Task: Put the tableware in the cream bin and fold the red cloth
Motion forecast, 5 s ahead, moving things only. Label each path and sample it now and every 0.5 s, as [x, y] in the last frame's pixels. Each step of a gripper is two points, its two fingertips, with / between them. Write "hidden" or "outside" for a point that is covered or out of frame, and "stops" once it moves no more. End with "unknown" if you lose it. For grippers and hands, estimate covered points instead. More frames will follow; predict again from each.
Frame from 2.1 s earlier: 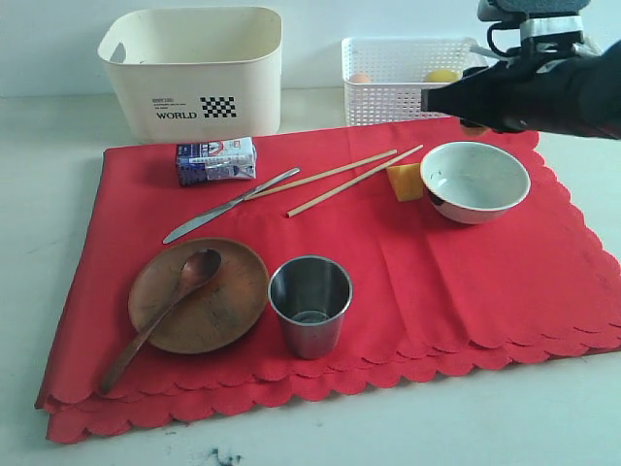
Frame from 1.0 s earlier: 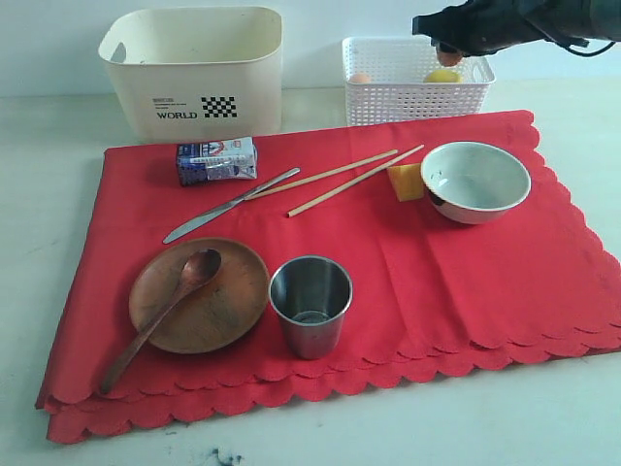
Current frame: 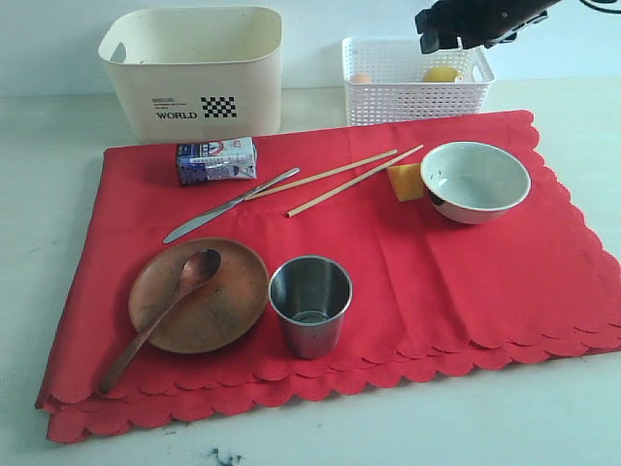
yellow cheese wedge: [407, 182] [407, 182] [407, 182] [407, 182] [407, 182] [408, 183] [406, 151] [403, 96] [384, 54] [386, 56] [405, 84]
white ceramic bowl: [475, 182] [475, 182] [475, 182] [475, 182] [475, 182] [482, 185] [487, 187] stops
robot's right gripper: [423, 48]/[463, 44] [461, 45]/[465, 45] [472, 117]/[473, 117] [378, 135]/[379, 134] [375, 160]/[413, 141] [389, 190]/[422, 168] [390, 186]/[415, 170] [387, 101]/[416, 87] [350, 24]/[380, 14] [377, 38]/[406, 35] [369, 38]/[415, 33]

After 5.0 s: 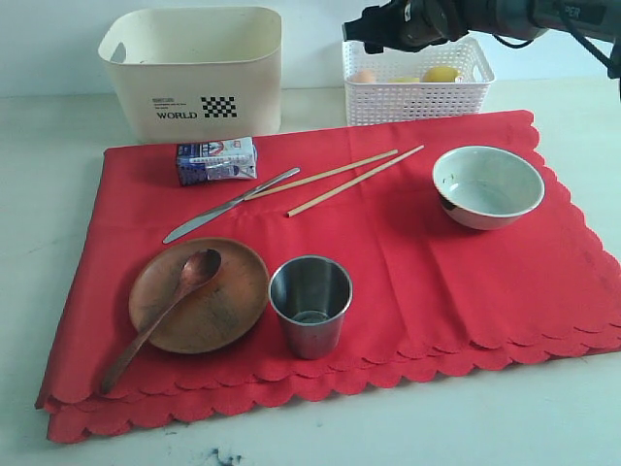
robot's right gripper: [369, 38]/[415, 33] [376, 47]/[419, 36] [360, 65]/[360, 65] [309, 79]/[310, 79] [305, 92]/[305, 92] [292, 123]/[293, 122] [275, 126]/[275, 125] [271, 149]/[273, 136] [265, 202]/[270, 162] [183, 174]/[213, 130] [182, 166]/[227, 115]

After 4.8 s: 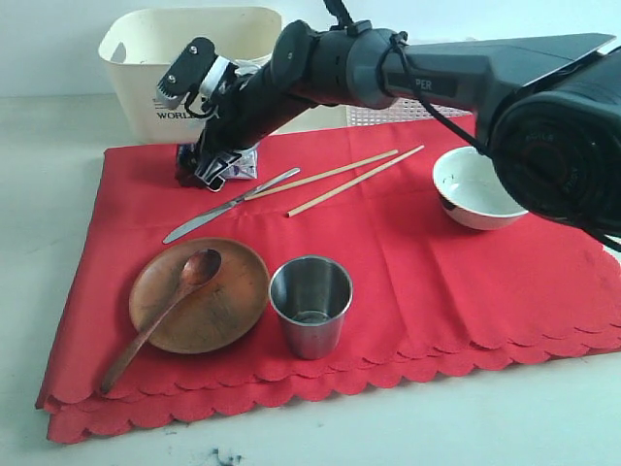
blue and white milk carton: [216, 161] [216, 161] [216, 161] [216, 161] [216, 161] [213, 167] [205, 141] [212, 129] [226, 114] [315, 96] [448, 47]
robot's right gripper: [183, 178]/[222, 126] [182, 168]/[227, 117] [180, 156]/[232, 112] [154, 159]/[206, 102] [186, 185]/[231, 132] [208, 182]/[229, 151] [197, 161]/[225, 132] [202, 152]/[232, 127] [213, 134]/[244, 110] [297, 116]/[330, 96] [432, 51]/[471, 39]

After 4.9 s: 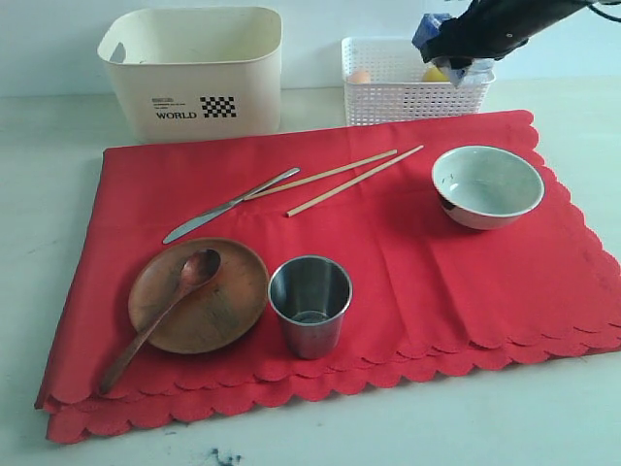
blue and white milk carton: [452, 49] [431, 35] [413, 62] [406, 73] stops
robot's right gripper: [435, 59]/[474, 46] [415, 42]/[452, 36] [386, 40]/[438, 30] [383, 33]/[437, 23] [414, 57]/[415, 57] [440, 84]/[440, 84] [472, 59]/[472, 59] [519, 28]/[520, 28] [499, 58]/[499, 58] [368, 148]/[377, 143] [434, 170]/[482, 146]

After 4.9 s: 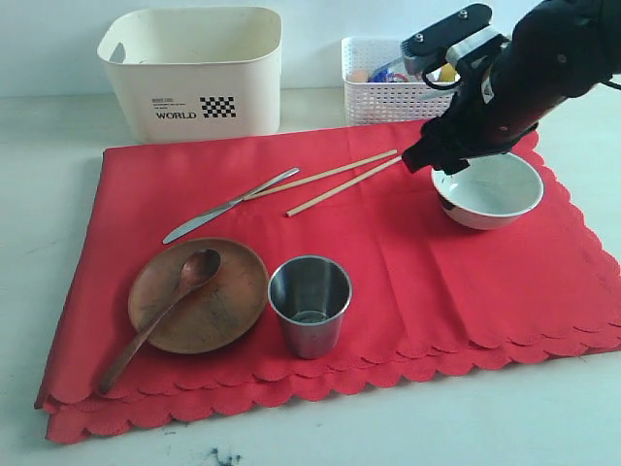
white ceramic bowl: [487, 187] [487, 187] [493, 190] [502, 160] [464, 78] [341, 17] [228, 13] [190, 22] [192, 25] [194, 28] hidden
robot's right gripper: [430, 163]/[477, 139] [424, 209]/[468, 187] [445, 210]/[450, 207] [449, 171]/[453, 169] [427, 87]/[432, 85] outside outside [154, 9]/[158, 8] [159, 10]/[163, 9] [159, 10]/[163, 9] [112, 27]/[156, 25]

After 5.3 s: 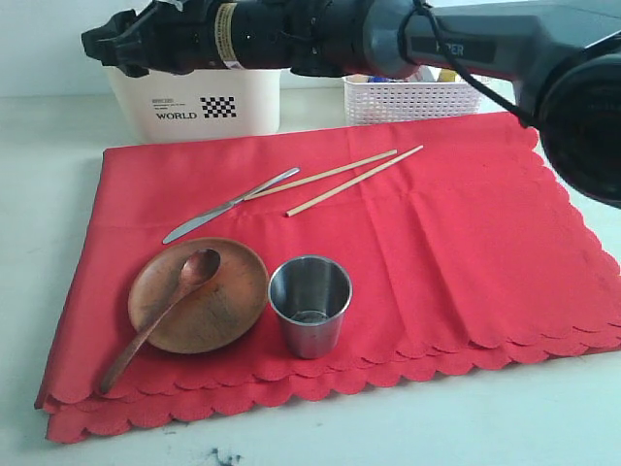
robot's right gripper: [84, 40]/[125, 33] [146, 109]/[146, 109] [131, 125]/[131, 125] [55, 227]/[55, 227] [156, 152]/[156, 151] [241, 153]/[242, 152] [208, 294]/[208, 294] [181, 293]/[184, 281] [146, 312]/[154, 262] [170, 347]/[162, 300] [172, 325]/[167, 309]

